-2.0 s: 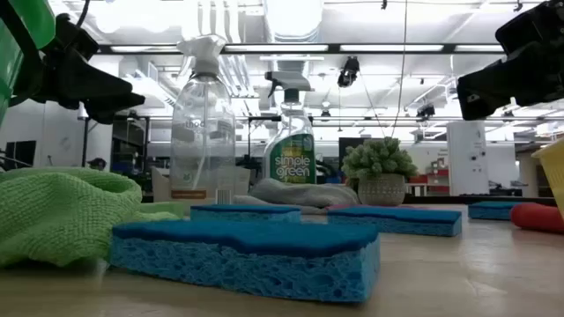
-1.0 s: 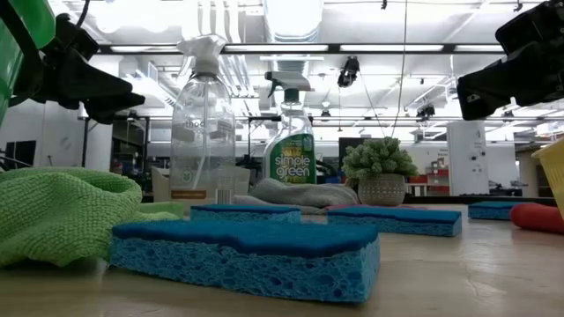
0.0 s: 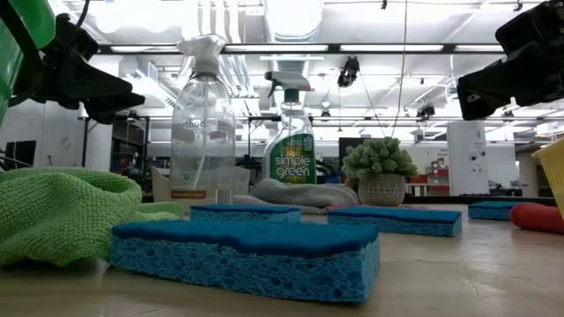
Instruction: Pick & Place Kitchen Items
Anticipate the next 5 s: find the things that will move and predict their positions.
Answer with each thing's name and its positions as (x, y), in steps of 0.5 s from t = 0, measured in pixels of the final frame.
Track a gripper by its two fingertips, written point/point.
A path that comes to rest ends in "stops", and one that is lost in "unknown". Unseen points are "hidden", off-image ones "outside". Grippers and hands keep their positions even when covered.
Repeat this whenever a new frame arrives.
robot's left gripper: (145, 103)/(133, 93) (145, 102)/(134, 92) (146, 100)/(135, 88) (147, 100)/(136, 86) (147, 98)/(137, 85) (148, 99)/(139, 86) (150, 101)/(142, 90) (151, 101)/(143, 91) (151, 97)/(143, 87) (148, 99)/(137, 87) (148, 99)/(137, 88)
robot's right gripper: (463, 83)/(463, 83) (463, 83)/(463, 83) (463, 83)/(463, 83) (457, 57)/(457, 57) (445, 28)/(445, 28) (438, 39)/(438, 39) (422, 68)/(422, 68) (415, 77)/(413, 82) (370, 76)/(372, 89) (312, 125)/(316, 131) (308, 185)/(315, 181)

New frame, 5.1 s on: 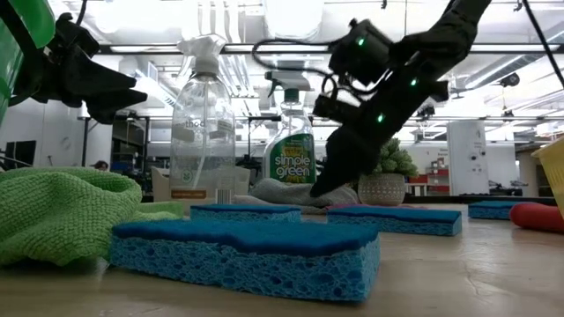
grey cloth: (300, 195) (299, 196) (293, 178) (283, 133) (272, 87) (219, 59) (200, 54) (197, 53) (201, 48) (176, 38) (106, 10)
robot's left gripper: (148, 99)/(137, 88) (148, 99)/(138, 88) (148, 99)/(139, 87) (149, 89)/(139, 76) (131, 29)/(104, 7) (130, 8)/outside outside outside outside outside outside
robot's right gripper: (309, 196)/(316, 189) (312, 211)/(315, 206) (307, 186)/(307, 186) (308, 71)/(308, 71) outside outside outside outside outside outside outside

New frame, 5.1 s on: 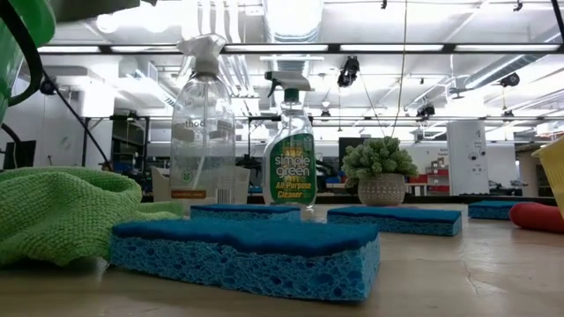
robot's left gripper: outside outside outside outside outside outside (127, 28)/outside (144, 52)/(105, 35) (146, 99)/(130, 92) (136, 149)/(127, 144) (133, 164)/(124, 159)
robot's right gripper: outside outside outside outside outside outside outside outside/(337, 6) outside/(323, 7) (339, 20)/(330, 33) (345, 36)/(335, 47)

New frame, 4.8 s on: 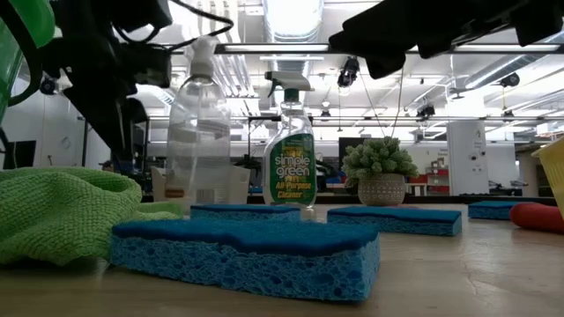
green microfiber cloth: (69, 216) (69, 216) (69, 216) (69, 216) (69, 221) (78, 218) (96, 192) (129, 141) (181, 102) (244, 70) (251, 59)
blue sponge: (248, 257) (248, 257) (248, 257) (248, 257) (248, 257) (263, 257) (274, 260) (280, 262) stops
blue sponge: (245, 216) (245, 216) (245, 216) (245, 216) (245, 216) (245, 216) (245, 216) (253, 214) (269, 213) stops
robot's left gripper: (130, 162)/(121, 156) (128, 163)/(115, 157) (147, 98)/(134, 82) (154, 25)/outside (162, 2)/outside outside outside outside outside outside outside
robot's right gripper: (343, 33)/(333, 44) (345, 35)/(335, 46) (336, 24)/(327, 37) (200, 78)/(203, 106) outside/(69, 194) (74, 244)/(117, 226) (136, 227)/(136, 227) (198, 52)/(199, 52) outside outside outside

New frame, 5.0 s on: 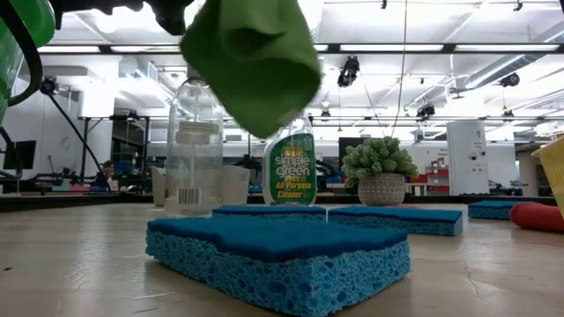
green microfiber cloth: (251, 59) (222, 70) (235, 68) (247, 65) (188, 63) (95, 37) (64, 59) (66, 49) (67, 40) (74, 48) (74, 48)

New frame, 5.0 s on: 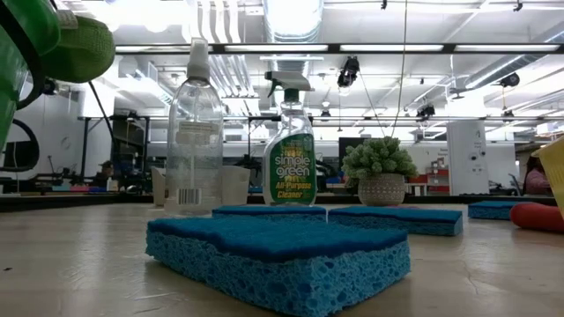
green microfiber cloth: (74, 48) (74, 47) (70, 30) (65, 27) (59, 24) stops
robot's right gripper: outside outside outside outside outside outside outside (350, 124)/(352, 128) (365, 201)/(372, 197) (373, 225)/(378, 219) (361, 196)/(361, 196)

